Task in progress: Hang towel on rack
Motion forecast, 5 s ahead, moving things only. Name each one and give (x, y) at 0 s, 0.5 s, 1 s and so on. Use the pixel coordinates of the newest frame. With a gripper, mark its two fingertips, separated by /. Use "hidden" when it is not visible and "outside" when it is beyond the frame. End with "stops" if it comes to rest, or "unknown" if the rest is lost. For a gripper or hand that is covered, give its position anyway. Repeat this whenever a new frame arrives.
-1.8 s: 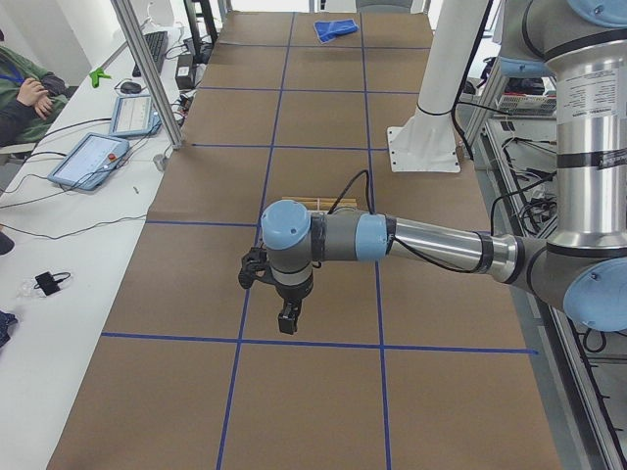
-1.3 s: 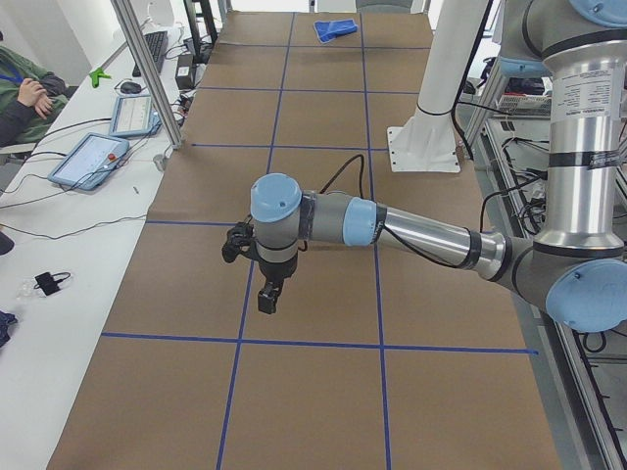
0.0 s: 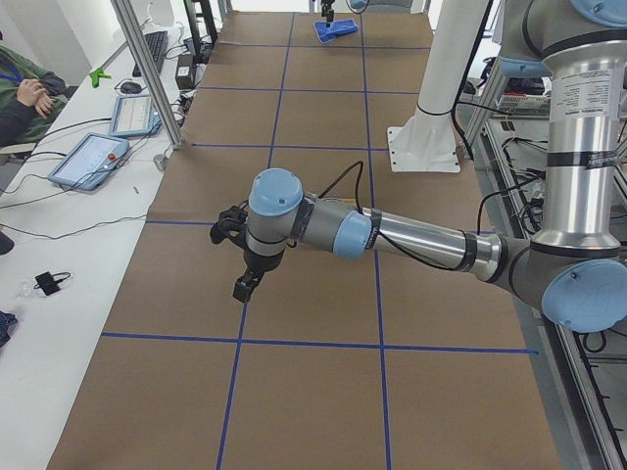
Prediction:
blue towel: (334, 29) (334, 29) (334, 29) (334, 29) (334, 29) (330, 31) (320, 35) (295, 39) (284, 47) (276, 52) hidden
robot's left gripper: (245, 298)/(267, 269) (245, 297)/(267, 268) (247, 298)/(268, 270) (246, 299)/(268, 271) (246, 300)/(268, 271) (246, 300)/(268, 272) (247, 301)/(268, 272) (244, 295)/(266, 267) (232, 262)/(253, 234) (237, 215)/(250, 184) (251, 170)/(253, 139)
robot's right gripper: (328, 26)/(324, 17) (334, 33)/(328, 23) (336, 34)/(331, 24) (337, 36)/(332, 26) (335, 35)/(333, 32) (332, 33)/(332, 33) (318, 29)/(318, 29) (294, 25)/(294, 25) (278, 27)/(278, 26) (277, 43)/(277, 42) (278, 69)/(278, 69)

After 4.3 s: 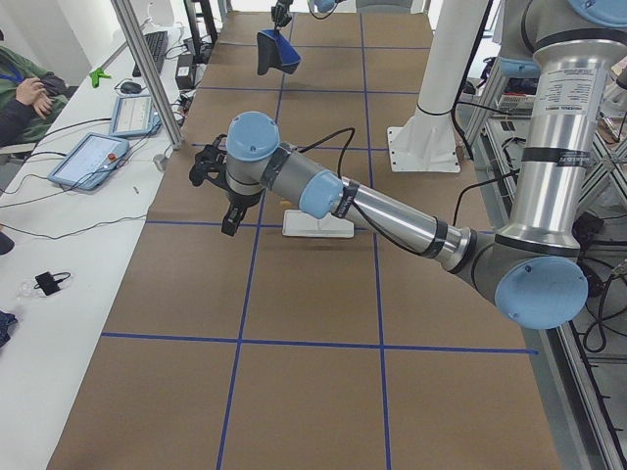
blue towel: (276, 52) hidden hidden hidden hidden (300, 121) (302, 122) (303, 123) (303, 123) (301, 127) (298, 137)
robot's left gripper: (232, 231)/(249, 201) (246, 187)/(252, 155) (261, 149)/(256, 120) (277, 126)/(266, 102) (288, 117)/(274, 95) (298, 115)/(285, 93) (299, 113)/(289, 94) (296, 108)/(291, 99) (294, 103)/(294, 103) stops
robot's right gripper: (276, 35)/(276, 35) (277, 59)/(276, 59) (284, 83)/(284, 83) (293, 94)/(292, 93) (301, 101)/(300, 101) (304, 104)/(304, 103) (305, 105)/(305, 104) (306, 105)/(305, 104) (306, 105)/(306, 104) (310, 102)/(303, 93) (293, 81)/(283, 69)

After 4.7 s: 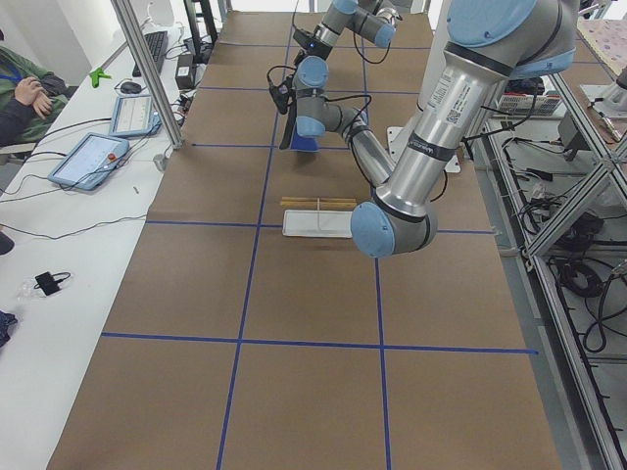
blue towel: (299, 129) (298, 144) (296, 158) (295, 172) (288, 183) (285, 198) hidden hidden hidden (291, 213) (291, 213)
robot's left gripper: (295, 101)/(294, 101) (301, 104)/(301, 103) (296, 107)/(296, 107) (295, 138)/(295, 138) (291, 156)/(291, 156) (283, 183)/(283, 183) (287, 211)/(288, 211) (277, 239)/(289, 224) (259, 277)/(275, 251) (248, 330)/(265, 300) (283, 361)/(294, 326)
robot's right gripper: (305, 94)/(295, 83) (284, 69)/(275, 58) (272, 49)/(265, 41) (267, 32)/(259, 25) (271, 17)/(263, 10) (276, 7)/outside outside outside outside (317, 1)/outside (309, 7)/outside

